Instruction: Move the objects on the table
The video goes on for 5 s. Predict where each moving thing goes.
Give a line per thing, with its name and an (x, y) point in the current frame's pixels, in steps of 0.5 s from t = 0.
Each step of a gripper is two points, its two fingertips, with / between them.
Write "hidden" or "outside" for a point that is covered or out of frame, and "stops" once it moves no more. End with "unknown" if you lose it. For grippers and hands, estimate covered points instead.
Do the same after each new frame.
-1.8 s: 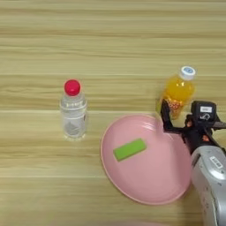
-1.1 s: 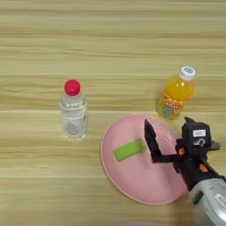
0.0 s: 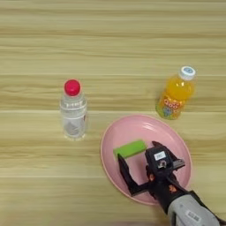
green rectangular block: (130, 150) (130, 150) (130, 151) (132, 150) (132, 150) (132, 150) (138, 148) (153, 142) (168, 136) (213, 138) (223, 149)
black robot gripper: (119, 154)/(153, 142) (115, 155)/(149, 142) (112, 157)/(146, 143) (113, 154)/(147, 142) (115, 152)/(147, 140) (116, 152)/(146, 142) (121, 150)/(153, 140) (136, 143)/(169, 135) (150, 137)/(185, 130) (194, 136)/(224, 135) (204, 145)/(224, 146)

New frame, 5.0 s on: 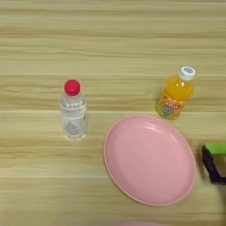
green rectangular block: (223, 149) (219, 152) (217, 155) (216, 156) (216, 156) (216, 156) (216, 156) (216, 156) (216, 156) (215, 153) (212, 151)
black robot gripper: (204, 145)/(224, 146) (200, 149)/(224, 150) (198, 148)/(224, 150) (203, 144)/(224, 147) (217, 140)/(224, 144) outside outside outside outside outside outside

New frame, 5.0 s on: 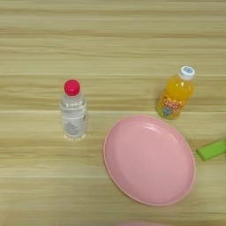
green rectangular block: (212, 151) (204, 145) (204, 145) (204, 145) (204, 145) (204, 145) (204, 145) (207, 142) stops
pink plate: (149, 160) (149, 160) (149, 160) (149, 160) (149, 160) (147, 160) (141, 158) stops
black robot gripper: outside (215, 137)/(224, 139) (219, 140)/(224, 142) (214, 158)/(224, 157) (200, 165)/(224, 158) (191, 162)/(224, 153) (189, 157)/(224, 148) (200, 154)/(224, 147) (193, 154)/(224, 147) (193, 148)/(224, 144) (193, 144)/(224, 145)

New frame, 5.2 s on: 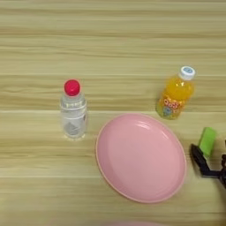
green rectangular block: (207, 142) (207, 142) (210, 141) (210, 141) (208, 144) (205, 148) (207, 142) (183, 136) (154, 142) (137, 148) (134, 149)
black robot gripper: (192, 144)/(224, 145) (189, 144)/(224, 145) (196, 144)/(222, 145) (201, 146)/(218, 147) (201, 150)/(217, 151) (200, 157)/(216, 157) (202, 150)/(217, 150) (178, 145)/(194, 143) (151, 152)/(164, 148) (135, 158)/(147, 153) (129, 159)/(145, 153)

